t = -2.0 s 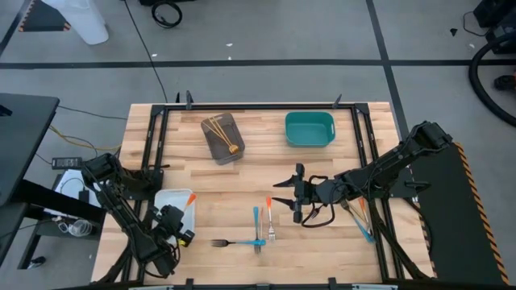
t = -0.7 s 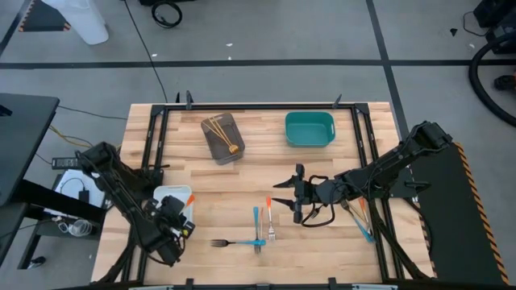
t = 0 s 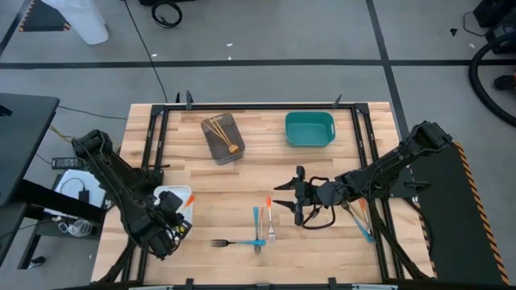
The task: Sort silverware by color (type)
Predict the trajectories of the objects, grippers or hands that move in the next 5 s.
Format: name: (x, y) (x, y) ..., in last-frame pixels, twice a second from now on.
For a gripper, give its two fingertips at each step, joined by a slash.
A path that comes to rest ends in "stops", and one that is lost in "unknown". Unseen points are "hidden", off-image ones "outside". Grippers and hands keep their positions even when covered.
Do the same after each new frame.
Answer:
robot's left gripper: (175, 210)/(181, 215) (180, 205)/(185, 209) (181, 204)/(186, 208) (182, 206)/(187, 210) (185, 209)/(186, 210) (186, 211)/(186, 211) (182, 209)/(182, 209) stops

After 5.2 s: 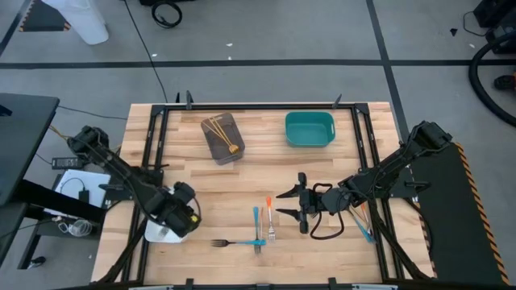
robot's left gripper: (185, 207)/(190, 212) (205, 208)/(209, 213) (219, 212)/(222, 218) (239, 211)/(240, 219) (261, 218)/(256, 224) (259, 229)/(253, 234) (268, 235)/(262, 239) (266, 234)/(259, 237) (263, 233)/(258, 235) (259, 233)/(258, 233) (260, 224)/(260, 224)
robot's right gripper: (276, 209)/(276, 198) (276, 209)/(276, 198) (277, 210)/(278, 199) (282, 214)/(283, 203) (289, 221)/(290, 210) (291, 218)/(293, 209) (290, 210)/(293, 201) stops

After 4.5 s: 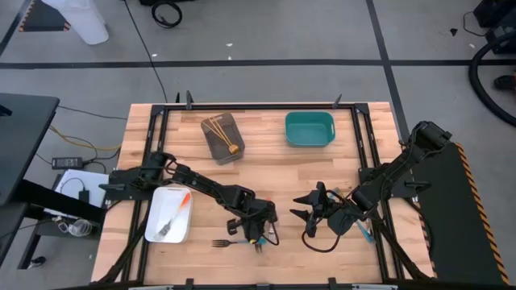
orange-handled fork: (260, 229) (257, 224) (252, 219) (260, 214) (272, 213) (278, 212) (283, 209) (286, 206) (287, 204) (287, 202) (285, 197)
robot's left gripper: (259, 233)/(258, 233) (260, 224)/(260, 224) (253, 218)/(252, 218) (263, 210)/(263, 210) (277, 212)/(276, 212) (283, 212)/(283, 212) (284, 210)/(283, 210) (288, 202)/(283, 203) (277, 213)/(273, 218) (267, 219)/(266, 223) (275, 204)/(275, 207)
robot's right gripper: (290, 210)/(293, 201) (290, 210)/(293, 201) (287, 207)/(290, 197) (277, 196)/(280, 187) (273, 198)/(274, 189) (270, 197)/(271, 189) (270, 194)/(270, 191) (270, 190)/(270, 190) (272, 183)/(272, 183) stops

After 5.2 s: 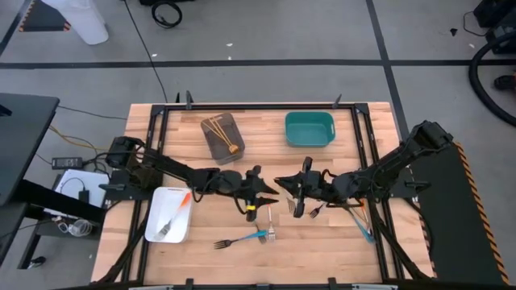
orange-handled fork: (285, 195) (283, 193) (278, 192) (273, 191) (268, 190) (246, 193) (209, 197) (186, 204) (176, 209) (172, 212) (171, 213)
robot's left gripper: (279, 195)/(278, 202) (283, 186)/(283, 198) (284, 182)/(284, 190) (283, 187)/(283, 187) (272, 189)/(272, 189) (248, 194)/(249, 194) (214, 197)/(214, 197) (186, 202)/(186, 203) (174, 208)/(174, 208) (172, 213)/(172, 213) (171, 212)/(171, 212)
robot's right gripper: (275, 180)/(275, 180) (275, 179)/(275, 178) (272, 179)/(273, 178) (274, 180)/(274, 179) (276, 196)/(279, 186) (276, 204)/(278, 193) (277, 207)/(280, 196) stops

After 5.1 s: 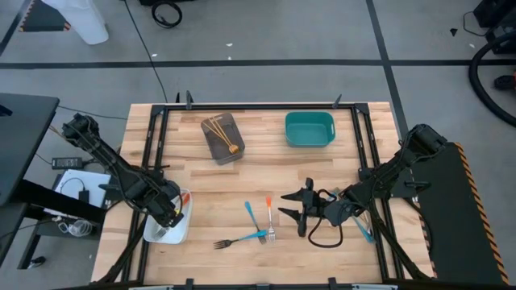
robot's left gripper: (171, 211)/(172, 212) (172, 213)/(175, 216) (188, 215)/(189, 218) (203, 215)/(204, 219) (217, 221)/(218, 224) (231, 218)/(232, 222) (235, 216)/(235, 220) stops
robot's right gripper: (279, 208)/(281, 197) (278, 208)/(281, 197) (278, 207)/(281, 196) (278, 207)/(280, 197) (278, 208)/(280, 197) (283, 206)/(287, 197) (310, 214)/(314, 207) (334, 216)/(341, 209) (350, 218)/(355, 213) (354, 220)/(356, 217) (347, 223)/(347, 222)

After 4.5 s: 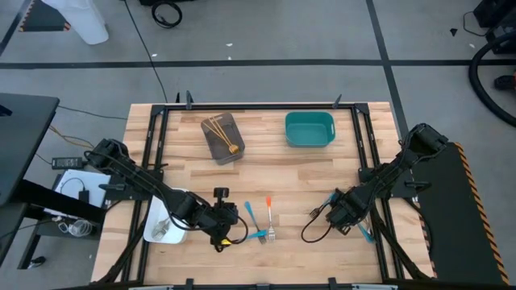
blue-handled fork: (356, 220) (348, 222) (339, 223) (332, 216) (325, 204) (320, 191) (314, 173) (314, 154) (313, 140) (312, 130) (313, 129)
robot's left gripper: (236, 214)/(236, 218) (234, 213)/(234, 217) (224, 206)/(224, 209) (228, 203)/(228, 207) (230, 201)/(230, 205) stops
robot's right gripper: (354, 220)/(356, 217) (347, 223)/(347, 222) (338, 224)/(338, 224) (331, 216)/(331, 216) (325, 204)/(325, 203) (320, 191)/(320, 191) (312, 175)/(312, 174) (312, 155)/(312, 154) (311, 143)/(311, 142) (303, 125)/(304, 125) (307, 122)/(308, 121)

